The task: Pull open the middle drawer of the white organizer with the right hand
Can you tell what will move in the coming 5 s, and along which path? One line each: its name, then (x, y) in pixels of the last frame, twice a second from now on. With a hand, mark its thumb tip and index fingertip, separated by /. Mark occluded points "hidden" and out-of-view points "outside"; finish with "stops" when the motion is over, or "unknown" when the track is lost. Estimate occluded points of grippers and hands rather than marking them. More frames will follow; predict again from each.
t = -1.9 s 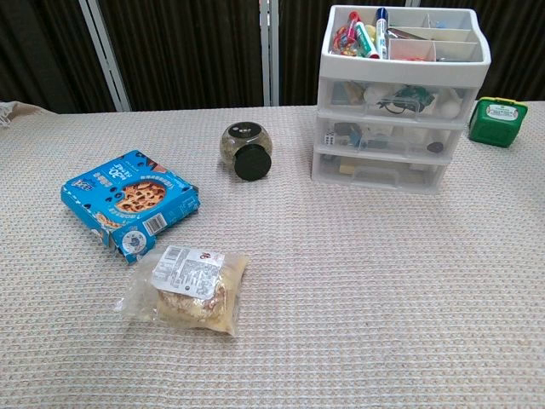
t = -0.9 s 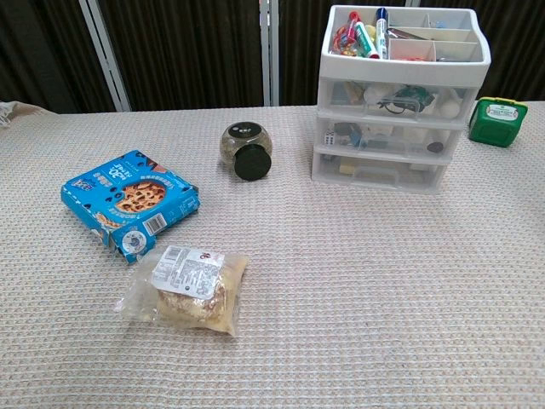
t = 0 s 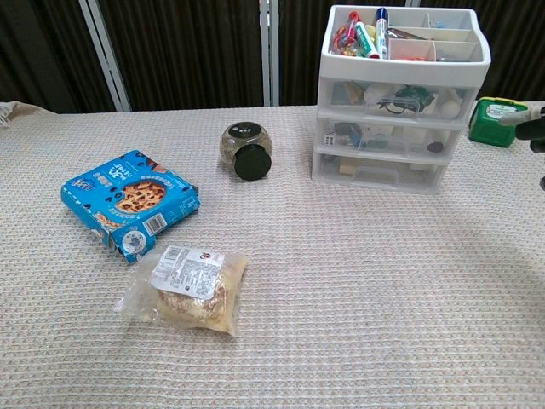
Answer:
black robot hand: (500, 121)/(516, 132) (462, 142)/(466, 147) (410, 148)/(412, 143) (384, 151)/(385, 138) (373, 153)/(373, 138) (368, 151)/(369, 136) (367, 148)/(370, 134) (364, 143)/(369, 130) (359, 144)/(364, 131) (369, 149)/(375, 135) (379, 154)/(387, 141)

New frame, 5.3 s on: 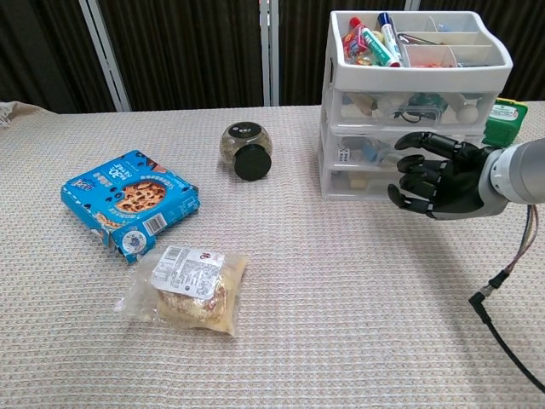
white plastic drawer organizer: (409, 105) (415, 107) (417, 109) stops
clear plastic drawer: (400, 134) (411, 138) (419, 144) (423, 150) (426, 155) stops
small white bottle: hidden hidden (430, 148) (432, 151) (435, 156) stops
black robot hand: (385, 157)/(396, 147) (403, 160)/(416, 152) (413, 166)/(429, 159) (418, 173)/(435, 165) (433, 183)/(444, 172) (472, 180)/(473, 171) (504, 162)/(502, 157) outside outside (527, 124)/(540, 165) (489, 147)/(515, 182)

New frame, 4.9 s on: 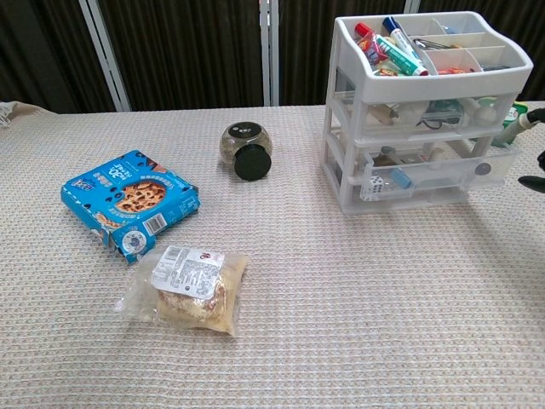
clear plastic drawer: (427, 158) (427, 158) (427, 159) (436, 170) (449, 186) stops
small white bottle: (436, 158) (436, 158) (436, 159) (445, 171) (458, 187) (461, 190) stops
black robot hand: (493, 144)/(519, 180) (472, 157)/(497, 189) (462, 170)/(478, 197) (474, 181)/(487, 199) (493, 195)/(508, 212) (493, 191)/(508, 212) (484, 156)/(495, 193) (483, 133)/(490, 166) (462, 150)/(469, 179) (452, 166)/(459, 193) (454, 173)/(457, 190)

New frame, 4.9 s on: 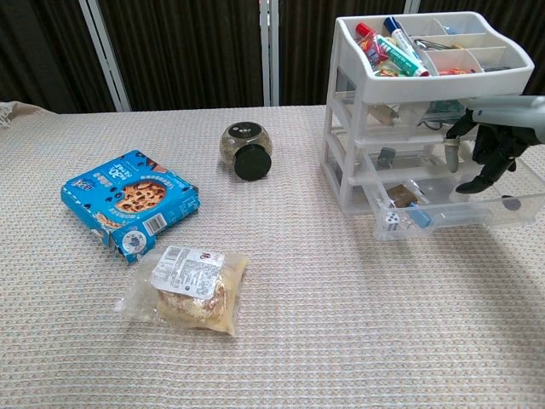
small white bottle: (460, 192) (461, 192) (458, 189) (460, 179) (489, 153) (527, 139) hidden hidden hidden hidden hidden
black robot hand: (453, 171)/(457, 190) (459, 179)/(458, 192) (455, 178)/(458, 190) (458, 168)/(462, 181) (488, 142)/(491, 156) (526, 127)/(528, 141) outside outside outside outside outside

